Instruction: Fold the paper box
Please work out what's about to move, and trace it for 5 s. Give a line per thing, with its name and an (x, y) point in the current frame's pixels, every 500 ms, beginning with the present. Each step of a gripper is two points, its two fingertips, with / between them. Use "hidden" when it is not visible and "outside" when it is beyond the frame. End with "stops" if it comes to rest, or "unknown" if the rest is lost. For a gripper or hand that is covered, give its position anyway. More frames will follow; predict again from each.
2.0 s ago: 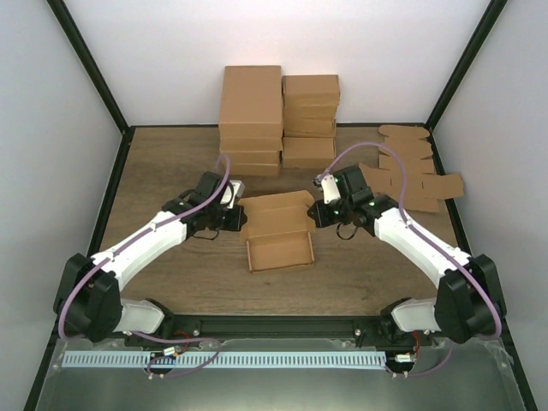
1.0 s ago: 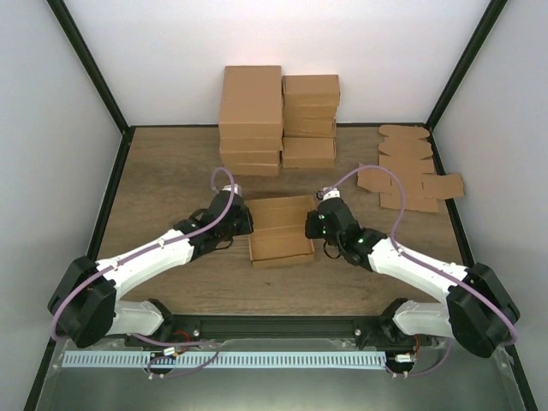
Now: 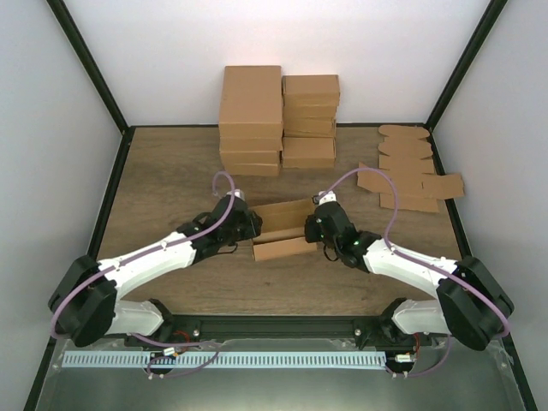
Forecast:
robot's left gripper: (248, 223)/(262, 220) (220, 206)/(246, 205) (250, 202)/(269, 212) (264, 204)/(276, 214) (270, 215)/(275, 221) (270, 222)/(271, 222) (270, 222)/(270, 222) (270, 222)/(270, 222) (275, 223)/(275, 223) (286, 227)/(287, 228) (289, 234)/(294, 237)
robot's right gripper: (309, 217)/(310, 217) (306, 217)/(307, 217) (304, 218)/(305, 218) (303, 219)/(304, 218) (302, 218)/(303, 218) (297, 217)/(306, 214) (295, 215)/(316, 209) (315, 243)/(334, 245) (299, 255)/(310, 257) (291, 247)/(302, 248) (290, 244)/(302, 244)

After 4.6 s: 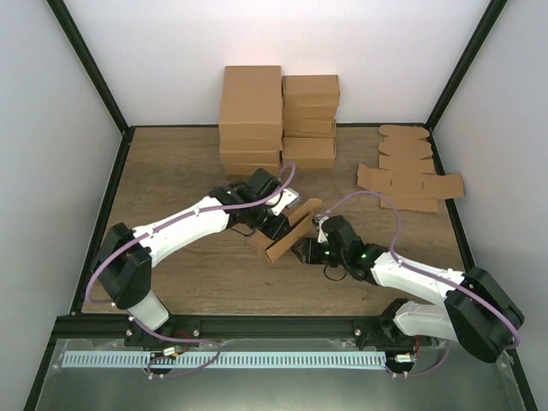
brown cardboard box: (285, 230) (289, 235) (293, 240) (297, 244) (288, 237) (283, 234) (281, 235) (278, 236) (276, 236) (275, 238) (276, 241)
robot's left gripper: (286, 228)/(289, 231) (293, 235)/(297, 237) (296, 240)/(298, 241) (291, 241)/(299, 244) (280, 231)/(296, 235) (274, 229)/(288, 233) (269, 233)/(284, 238) (267, 237)/(283, 241) (266, 241)/(284, 247) stops
robot's right gripper: (292, 248)/(303, 248) (293, 245)/(305, 245) (303, 255)/(318, 255) (299, 251)/(311, 250) (296, 248)/(306, 248) (290, 239)/(300, 238) (287, 237)/(295, 237) (283, 238)/(289, 237) (280, 238)/(286, 237) (282, 239)/(288, 239) (283, 240)/(292, 240)

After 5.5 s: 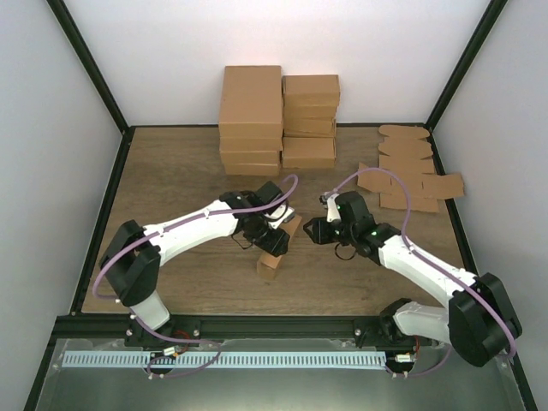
brown cardboard box: (277, 244) (277, 250) (275, 251) (273, 252) (273, 252) (272, 252) (272, 252) (271, 254) (270, 256) stops
robot's left gripper: (270, 242)/(285, 251) (267, 251)/(279, 261) (265, 253)/(278, 264) (263, 252)/(275, 264) stops
robot's right gripper: (305, 227)/(315, 225) (297, 222)/(310, 214) (290, 213)/(299, 204) (290, 225)/(298, 210) (288, 221)/(293, 205) (289, 220)/(291, 212) (292, 219)/(292, 218) (289, 222)/(290, 221) (291, 228)/(292, 227) (291, 235)/(293, 233) (292, 236)/(293, 235)

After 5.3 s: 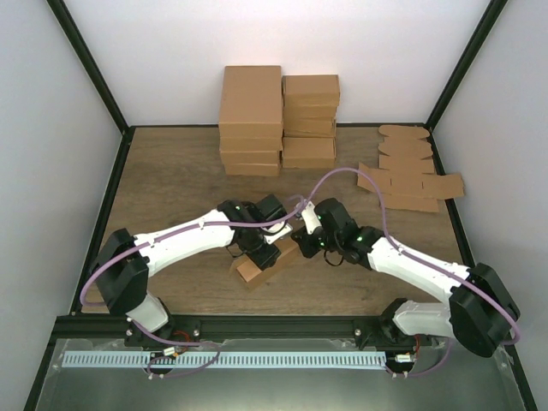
robot's left gripper: (260, 251)/(272, 263) (260, 250)/(271, 262) (258, 245)/(268, 258) (256, 243)/(266, 257) (256, 234)/(266, 249) (252, 235)/(265, 252) (235, 215)/(256, 226) (217, 234)/(236, 239) (218, 246)/(231, 250) (228, 248)/(229, 248) (228, 250)/(229, 250)

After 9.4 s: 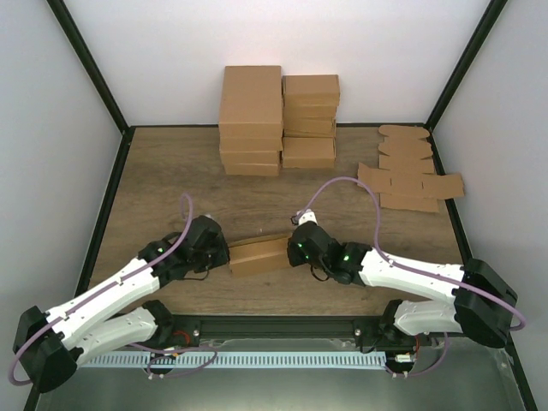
brown cardboard box: (260, 254) (261, 255) (261, 255) (261, 256) (261, 258) (262, 261) (265, 262) stops
robot's left gripper: (228, 253)/(228, 253) (226, 257)/(231, 256) (220, 253)/(231, 250) (231, 235)/(231, 235) (238, 245)/(238, 245) (241, 253)/(241, 253) (243, 254)/(243, 254) (241, 242)/(249, 241) (236, 237)/(251, 239) (251, 243)/(253, 243) (253, 254)/(254, 254)
robot's right gripper: (289, 242)/(290, 241) (290, 242)/(291, 242) (291, 243)/(292, 243) (292, 244)/(292, 244) (290, 244)/(291, 244) (291, 245)/(292, 245) (293, 251)/(300, 248) (295, 252)/(311, 246) (285, 218)/(303, 216) (278, 219)/(278, 219) (282, 242)/(283, 242)

